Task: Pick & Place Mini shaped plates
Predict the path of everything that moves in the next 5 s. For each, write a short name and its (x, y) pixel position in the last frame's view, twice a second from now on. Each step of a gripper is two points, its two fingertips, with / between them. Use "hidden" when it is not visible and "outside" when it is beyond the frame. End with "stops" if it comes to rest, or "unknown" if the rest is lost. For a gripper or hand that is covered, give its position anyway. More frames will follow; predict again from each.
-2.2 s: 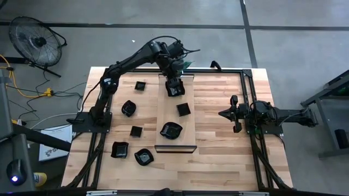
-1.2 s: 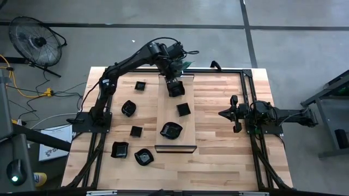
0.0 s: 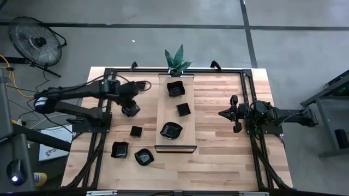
robot's left gripper: (134, 102)/(136, 104) (134, 95)/(137, 96) (135, 87)/(138, 88) (134, 83)/(137, 84) (134, 81)/(137, 81) (134, 83)/(136, 84) (134, 85)/(137, 86) (134, 85)/(137, 86) (136, 86)/(136, 86) (135, 84)/(135, 84) (131, 82)/(131, 82)

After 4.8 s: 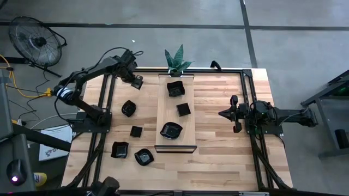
small black square plate: (137, 84) (144, 87) (152, 89) (165, 97) (176, 104) (180, 105) (183, 104) (183, 104) (183, 104) (182, 106) (180, 107)
robot's left gripper: (133, 82)/(133, 82) (134, 82)/(134, 82) (147, 86)/(147, 86) (162, 92)/(162, 92) (174, 98)/(174, 98) (178, 101)/(178, 101) (180, 99)/(180, 99) (181, 99)/(181, 99) (181, 101)/(181, 101) (180, 101)/(180, 101) (178, 100)/(178, 100)

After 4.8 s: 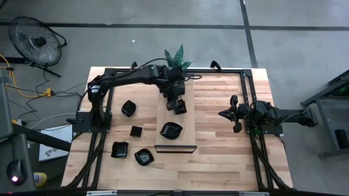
robot's left gripper: (177, 101)/(177, 102) (177, 101)/(177, 101) (179, 100)/(179, 101) (179, 100)/(179, 101) (179, 100)/(179, 101) (179, 101)/(179, 101) (179, 98)/(179, 101) (170, 99)/(170, 102) (161, 100)/(161, 104) (154, 101)/(154, 105) (149, 102)/(150, 106)

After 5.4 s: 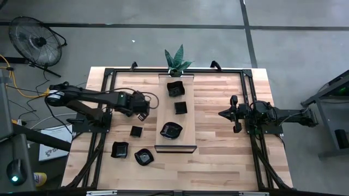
black rounded dish: (129, 108) (129, 108) (129, 108) (129, 108) (129, 108) (129, 108) (129, 107) (133, 108) (141, 111) (150, 115) (161, 122)
robot's left gripper: (137, 103)/(140, 105) (136, 107)/(139, 108) (134, 108)/(137, 110) (133, 109)/(136, 111) (132, 110)/(135, 112) (133, 111)/(133, 111) (134, 109)/(134, 109) (132, 109)/(132, 109) (137, 114)/(137, 114) (148, 121)/(148, 121) (158, 128)/(158, 128)

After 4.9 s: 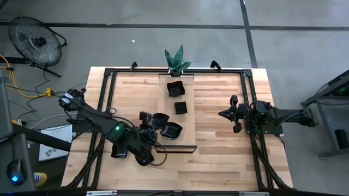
black rounded dish: (159, 121) (169, 126) (172, 128) stops
robot's left gripper: (156, 127)/(156, 127) (165, 133)/(165, 133) (169, 136)/(169, 136) (170, 135)/(170, 135) (170, 136)/(170, 136) (169, 137)/(169, 138) (169, 135)/(169, 136) (166, 133)/(165, 140) (144, 128)/(145, 135) (132, 130)/(135, 136) (131, 135)/(133, 141)

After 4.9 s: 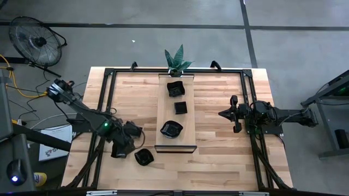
black wavy square dish: (119, 150) (119, 150) (119, 150) (119, 150) (119, 150) (119, 150) hidden hidden hidden (136, 117) (139, 111)
robot's left gripper: (131, 135)/(133, 140) (128, 132)/(132, 136) (128, 142)/(132, 145) (125, 146)/(130, 149) (126, 147)/(131, 150) (127, 150)/(129, 151) (129, 151)/(129, 151) (128, 140)/(128, 140) (130, 134)/(130, 134) (134, 121)/(134, 121) (137, 111)/(137, 111)

